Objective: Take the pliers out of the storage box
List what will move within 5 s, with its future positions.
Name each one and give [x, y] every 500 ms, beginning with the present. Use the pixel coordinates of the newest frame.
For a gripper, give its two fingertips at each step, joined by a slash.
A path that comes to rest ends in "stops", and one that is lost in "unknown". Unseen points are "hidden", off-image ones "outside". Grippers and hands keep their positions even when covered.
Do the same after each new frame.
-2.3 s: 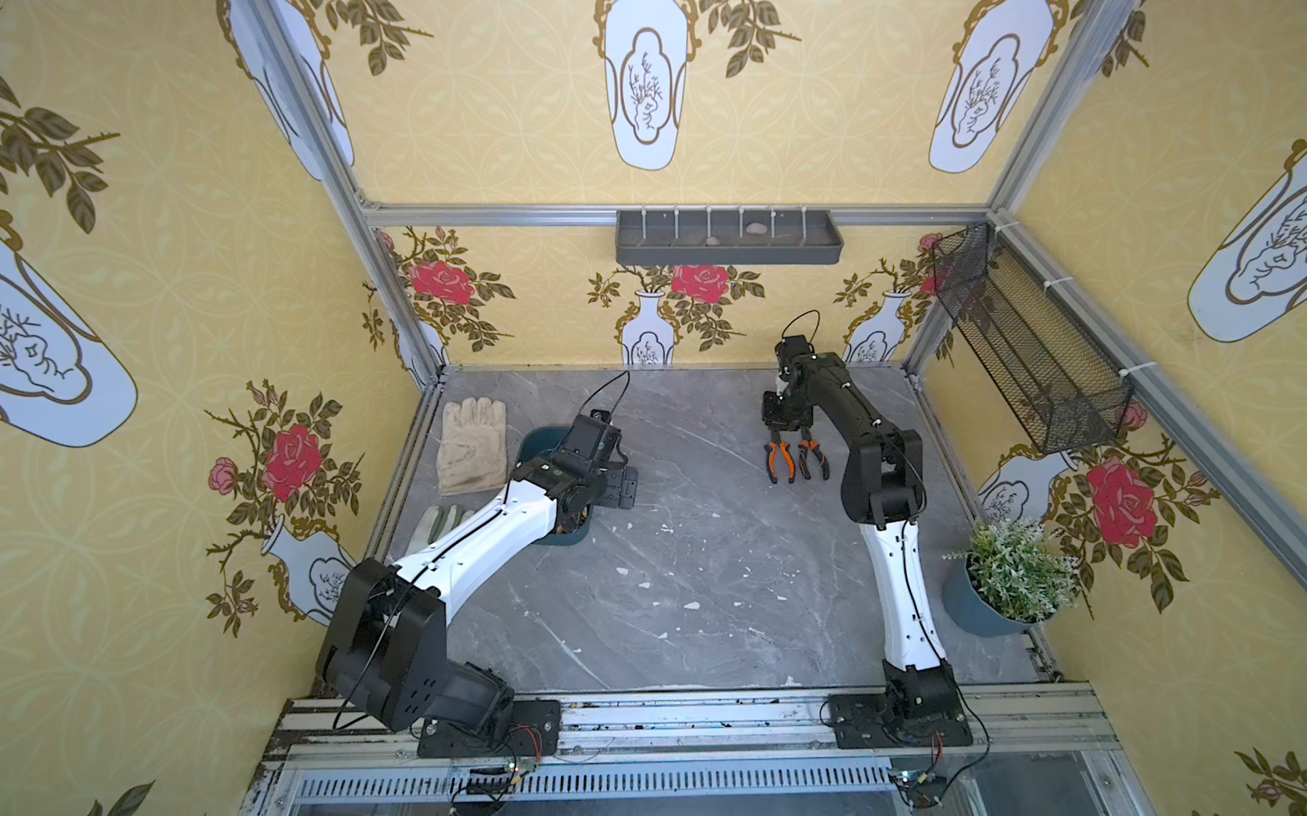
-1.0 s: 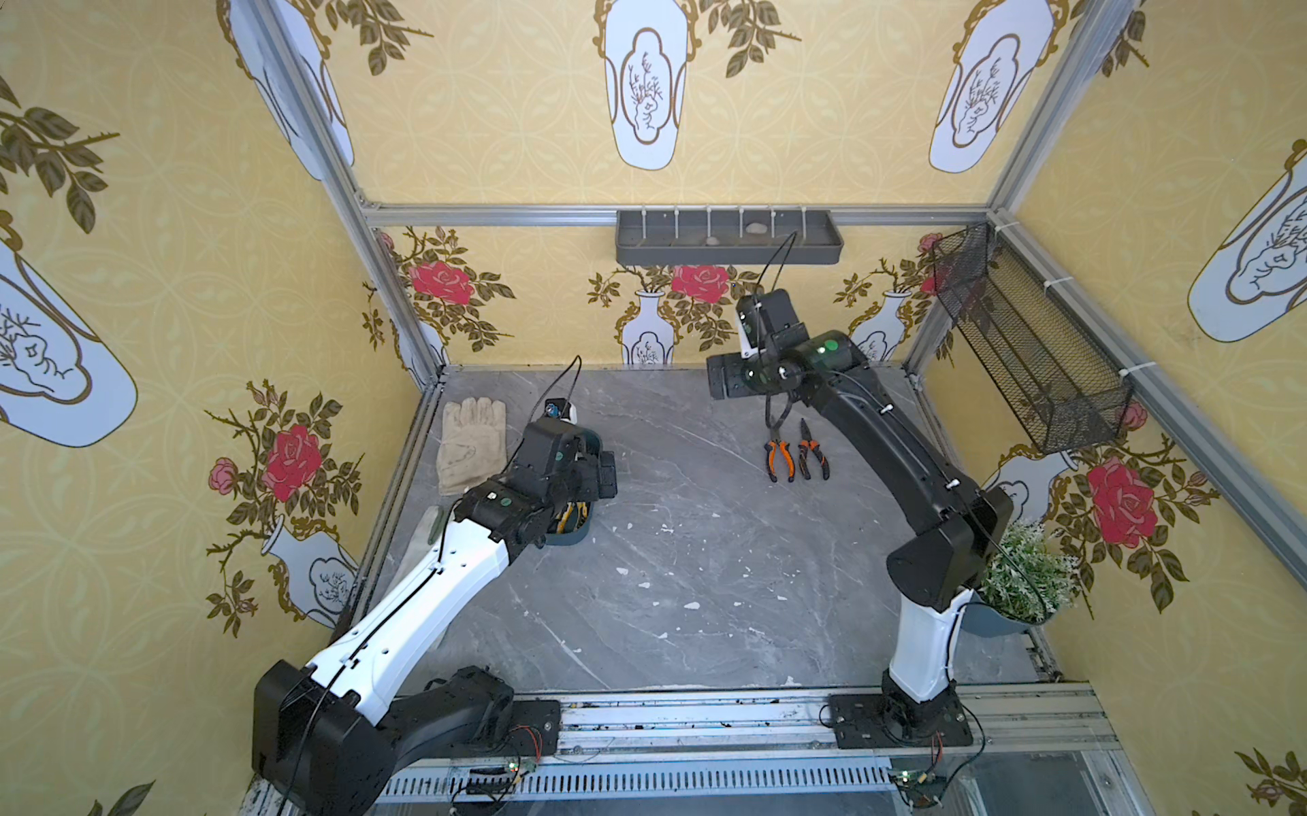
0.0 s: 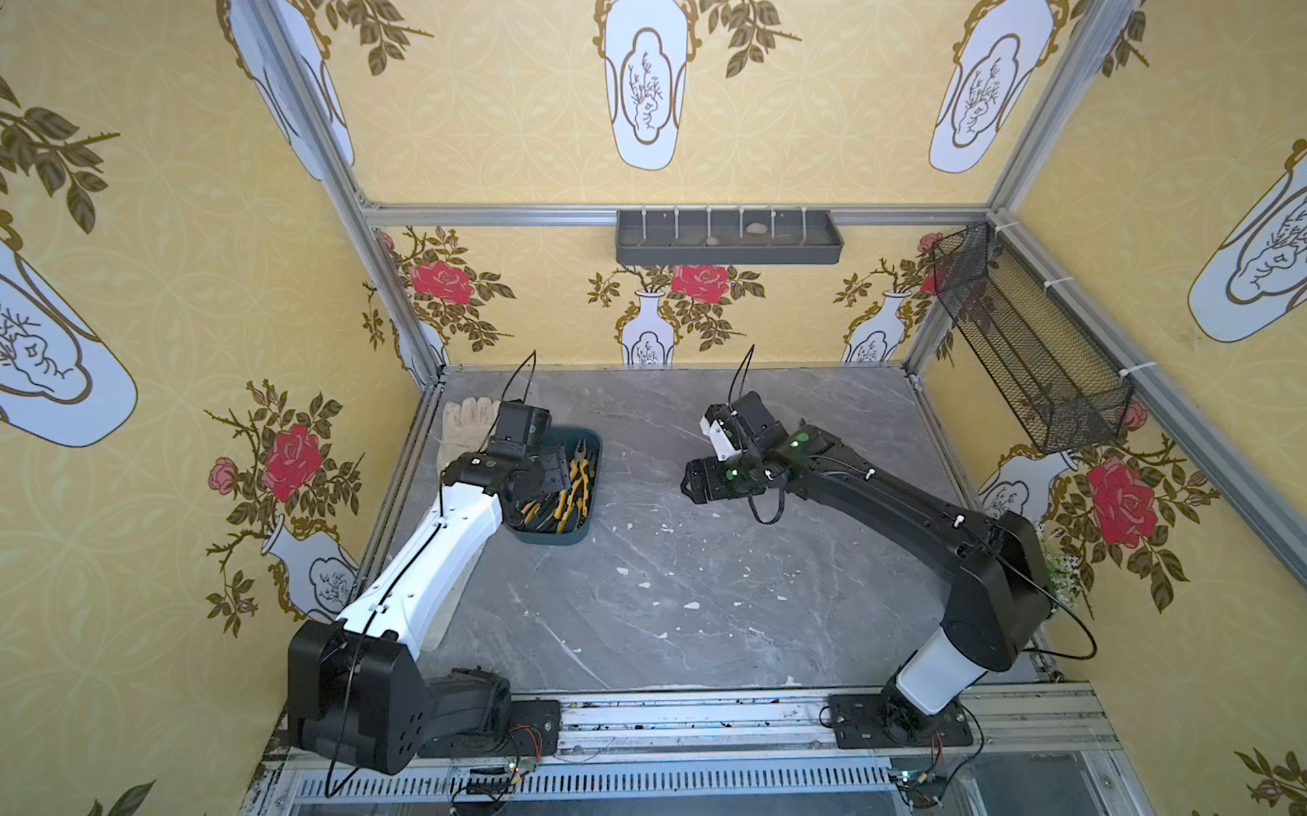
robot's left gripper: [519, 478]/[560, 469] [529, 493]/[560, 486] [547, 497]/[571, 491] [537, 489]/[570, 482] [541, 508]/[564, 504] [550, 515]/[566, 512] [548, 503]/[559, 501] stops
robot's right gripper: [683, 489]/[722, 483] [686, 499]/[720, 497] [683, 504]/[716, 501] [698, 502]/[731, 500] [686, 496]/[719, 495] [671, 495]/[704, 494] [653, 496]/[687, 493] [644, 508]/[679, 503] [652, 511]/[688, 505] stops

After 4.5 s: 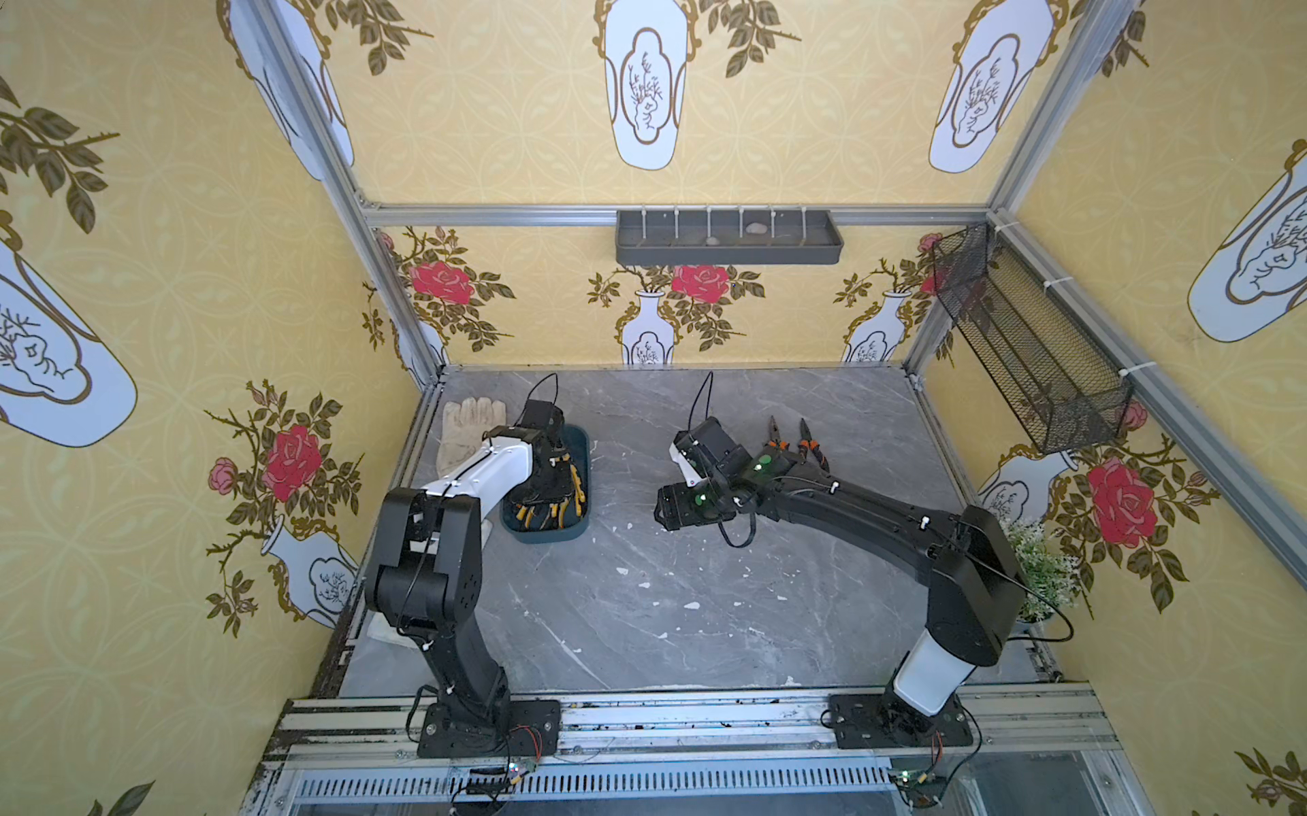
yellow long-nose pliers: [574, 486] [574, 486] [596, 483] [617, 467] [617, 468] [617, 469] [617, 469] [617, 469] [617, 469] [618, 466] [673, 454]
robot's left gripper: [545, 499]/[557, 497] [548, 497]/[554, 496] [566, 497]/[572, 498] [588, 512]/[594, 514] [591, 500]/[597, 502] [595, 499]/[601, 501] [596, 500]/[603, 502] [597, 501]/[603, 503] [594, 500]/[600, 502] [595, 500]/[601, 502] [554, 475]/[619, 485]
robot's right gripper: [656, 517]/[691, 511] [655, 516]/[690, 510] [655, 463]/[690, 463] [621, 409]/[661, 416] [613, 432]/[653, 442] [615, 445]/[634, 449] [619, 438]/[644, 442] [623, 431]/[647, 435] [615, 436]/[637, 440] [618, 436]/[626, 439] [701, 407]/[710, 409]

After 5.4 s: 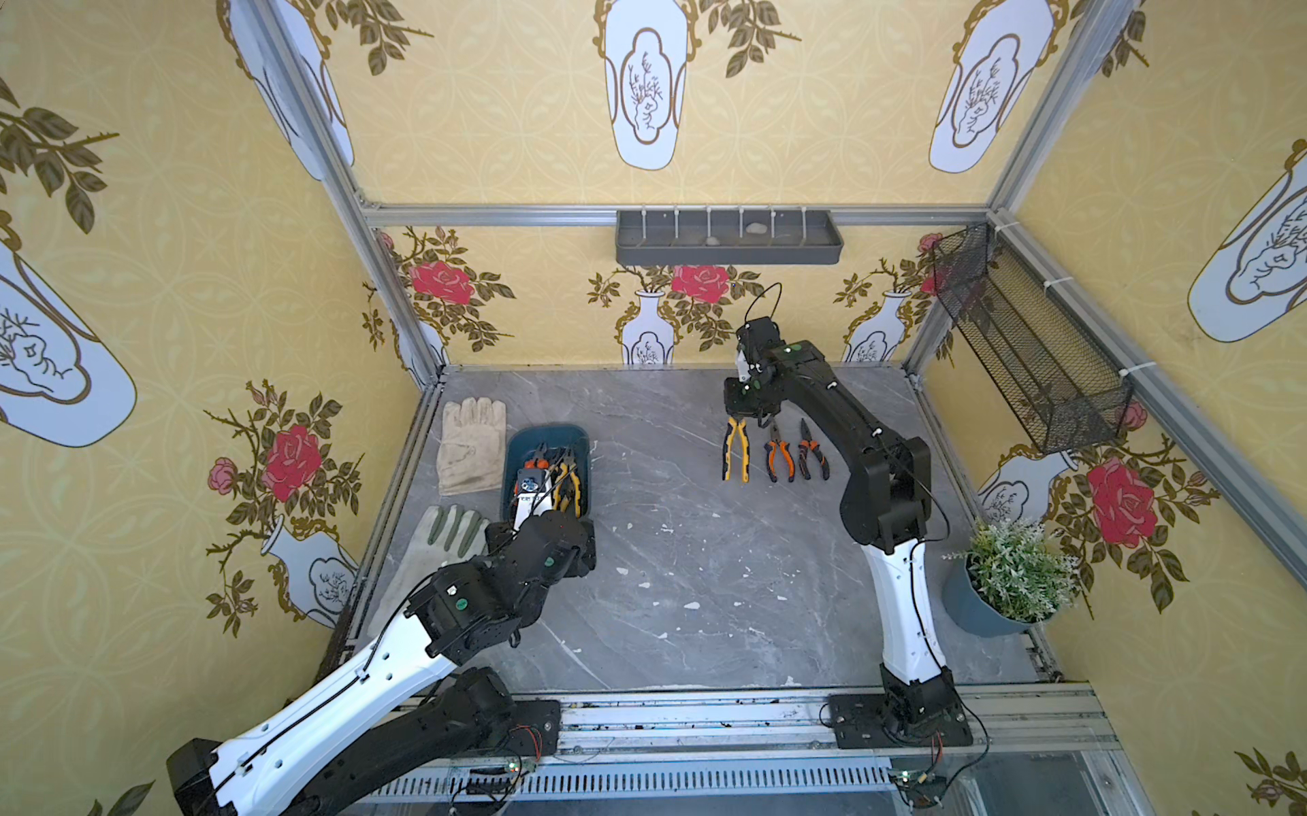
robot's left gripper: [523, 523]/[585, 520] [522, 542]/[583, 536] [517, 547]/[577, 540] [520, 545]/[581, 539] [522, 545]/[582, 540] [522, 545]/[583, 540] [525, 543]/[586, 538] [525, 506]/[573, 494] [528, 496]/[556, 485] [536, 488]/[559, 479] [550, 482]/[556, 480]
robot's right gripper: [729, 411]/[738, 411] [730, 427]/[739, 427] [734, 428]/[743, 429] [737, 427]/[746, 427] [737, 426]/[747, 427] [737, 424]/[750, 424] [735, 373]/[759, 374] [704, 431]/[732, 425] [715, 481]/[742, 476] stops

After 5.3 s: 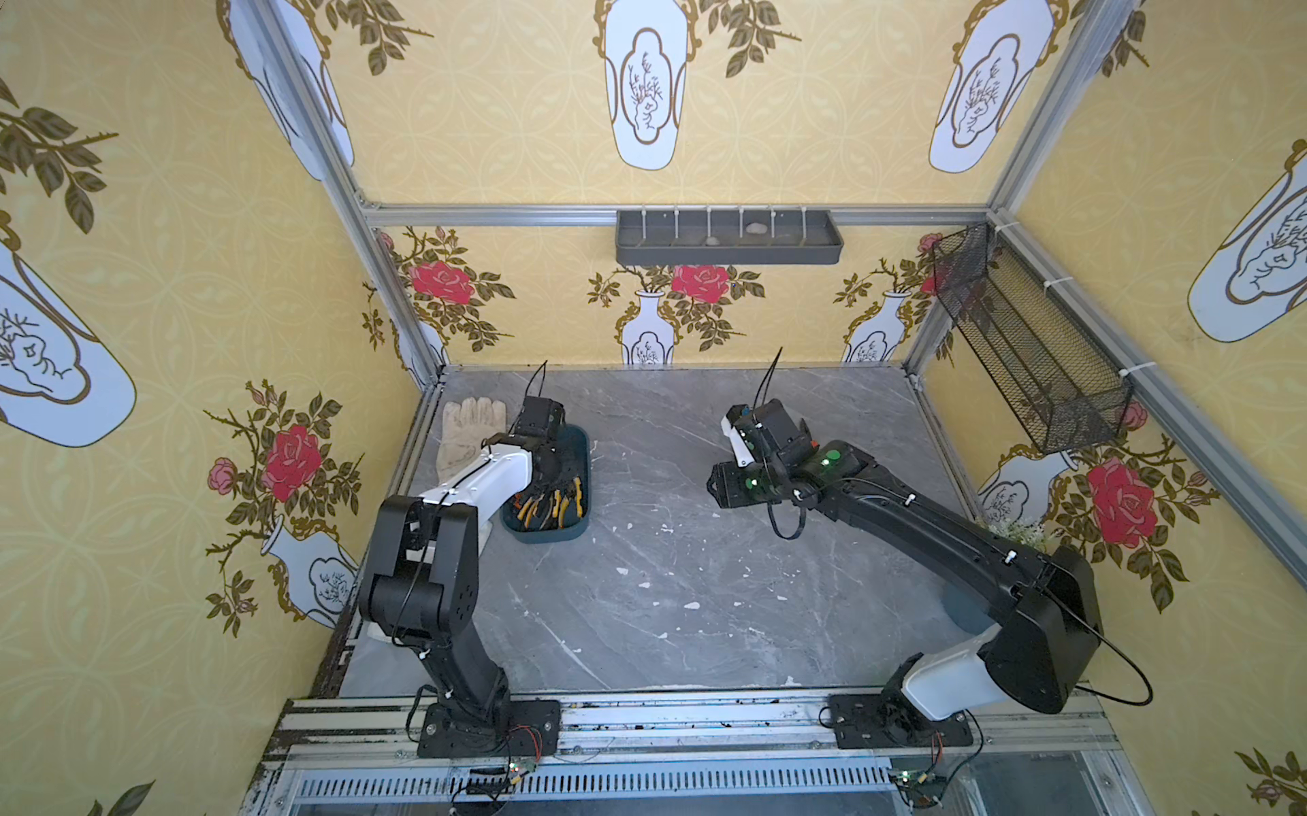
robot's left gripper: [555, 477]/[561, 475] [579, 469]/[584, 467] [583, 473]/[591, 471] [541, 468]/[577, 462] [541, 505]/[563, 502] [552, 498]/[553, 497] [534, 515]/[568, 510] [554, 520]/[566, 517] [546, 497]/[560, 494] [536, 528]/[573, 521] [554, 528]/[565, 526]

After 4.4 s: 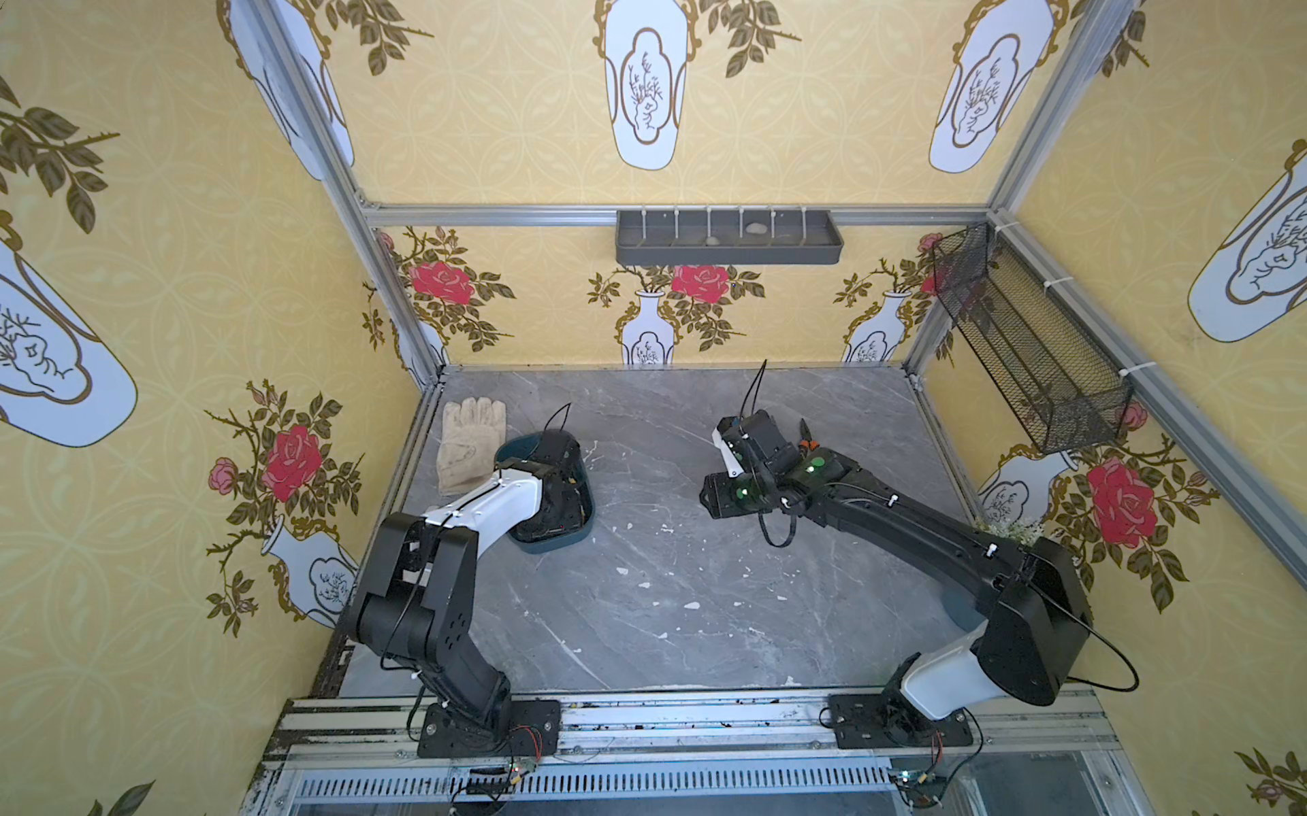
robot's left gripper: [536, 529]/[570, 523] [551, 529]/[567, 526] [549, 528]/[555, 527] [545, 517]/[551, 516] [544, 516]/[553, 515] [538, 532]/[558, 528] [522, 517]/[548, 511] [493, 527]/[516, 525] [507, 539]/[515, 539] [508, 530]/[513, 529] [508, 517]/[510, 517]

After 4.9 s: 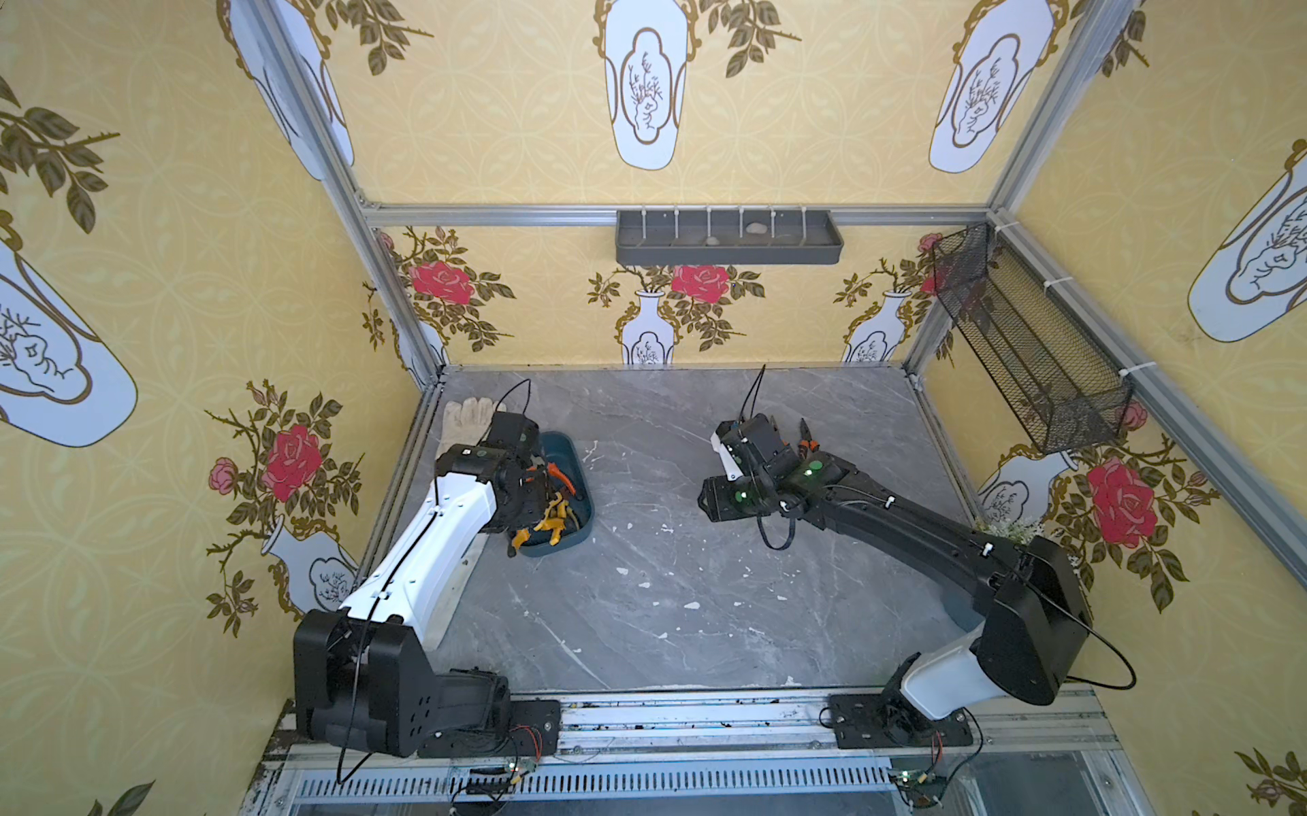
robot's left gripper: [507, 520]/[512, 519] [499, 518]/[528, 515] [524, 548]/[546, 544] [546, 562]/[561, 560] [537, 550]/[558, 545] [533, 575]/[551, 565] [531, 542]/[563, 522] [534, 542]/[565, 520] [535, 547]/[566, 525] [533, 551]/[565, 530] [515, 540]/[549, 518]
robot's right gripper: [699, 503]/[725, 499] [695, 500]/[720, 496] [696, 503]/[721, 499] [697, 507]/[722, 503] [699, 510]/[724, 505] [705, 515]/[731, 511] [671, 512]/[692, 509] [592, 521]/[610, 515] [574, 505]/[588, 499] [574, 508]/[580, 506] [569, 492]/[574, 489]

